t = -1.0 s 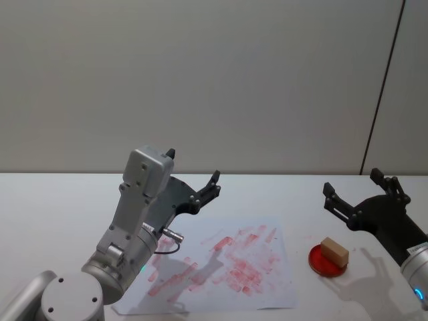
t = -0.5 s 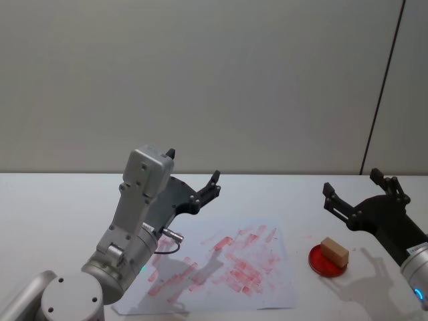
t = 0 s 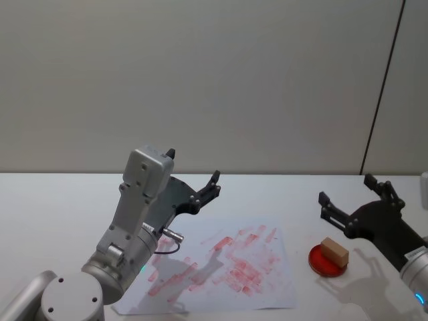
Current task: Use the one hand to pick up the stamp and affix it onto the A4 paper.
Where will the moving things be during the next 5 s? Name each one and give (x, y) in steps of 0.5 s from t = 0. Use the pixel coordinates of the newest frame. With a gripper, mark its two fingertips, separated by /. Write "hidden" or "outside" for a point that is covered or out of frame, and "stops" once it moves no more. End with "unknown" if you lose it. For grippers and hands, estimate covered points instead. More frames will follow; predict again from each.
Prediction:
wooden block stamp: (334, 252) (334, 252) (334, 252) (334, 252) (334, 252) (335, 248) (325, 237) (300, 231) (282, 246) (275, 257) (273, 261)
robot's right gripper: (323, 198)/(366, 180) (321, 220)/(358, 198) (322, 237)/(355, 214) (319, 249)/(351, 226) (322, 257)/(344, 239) (331, 253)/(340, 246) (326, 236)/(333, 231) (297, 235)/(304, 229) (280, 248)/(286, 242) (273, 260)/(279, 253) (270, 265)/(277, 259)

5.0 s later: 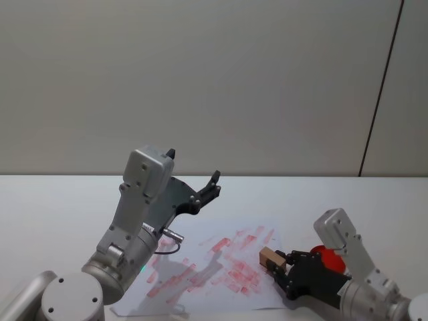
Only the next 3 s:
wooden block stamp: (273, 261) (274, 259) (300, 224) (319, 232) (327, 242) (328, 249) (328, 249)
robot's right gripper: (270, 265)/(277, 259) (271, 261)/(278, 255) (298, 227)/(305, 222) (319, 234)/(326, 229) (325, 246)/(332, 241) (323, 252)/(337, 241) (312, 237)/(341, 216)

